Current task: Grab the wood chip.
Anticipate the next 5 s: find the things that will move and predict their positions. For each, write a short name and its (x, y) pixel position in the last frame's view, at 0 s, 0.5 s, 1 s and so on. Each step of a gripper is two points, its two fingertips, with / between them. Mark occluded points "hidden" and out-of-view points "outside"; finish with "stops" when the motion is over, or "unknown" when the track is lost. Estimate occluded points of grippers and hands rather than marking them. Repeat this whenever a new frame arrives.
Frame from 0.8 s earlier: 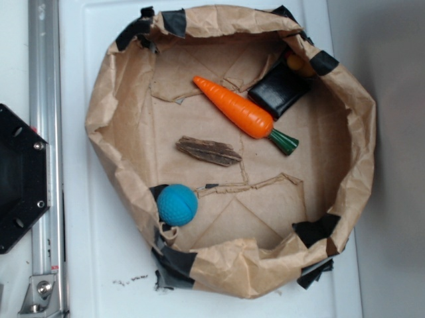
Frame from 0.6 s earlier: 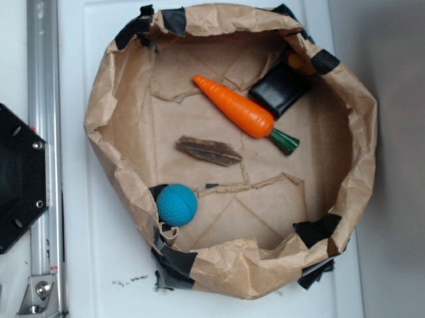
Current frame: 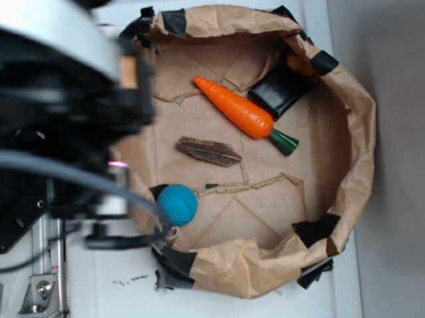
blue dimpled ball: (177, 205) (177, 205) (177, 205) (177, 205) (188, 199) (194, 200) (195, 204) (182, 204) (178, 203) (182, 204) (195, 205)
orange toy carrot: (244, 114) (244, 114) (244, 114) (244, 114) (244, 114) (248, 116) (254, 120) stops
black robot gripper: (90, 166)/(90, 93) (209, 149)/(228, 92) (211, 158)/(232, 104) (193, 160)/(207, 109) (204, 157)/(213, 112) (213, 161)/(222, 118) (215, 170)/(224, 127) (202, 172)/(212, 128) (191, 163)/(201, 115) (195, 160)/(207, 114) (211, 163)/(223, 123)

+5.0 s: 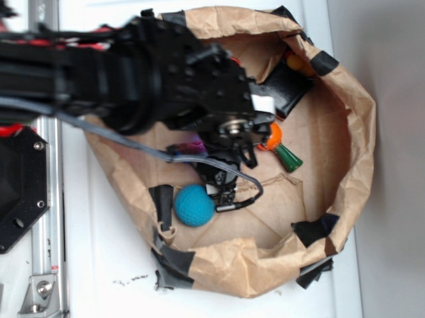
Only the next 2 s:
blue dimpled ball: (195, 205) (196, 202) (196, 201) (177, 200) (165, 200)
black robot gripper: (211, 163)/(223, 123) (212, 160)/(219, 138) (210, 160)/(216, 141) stops

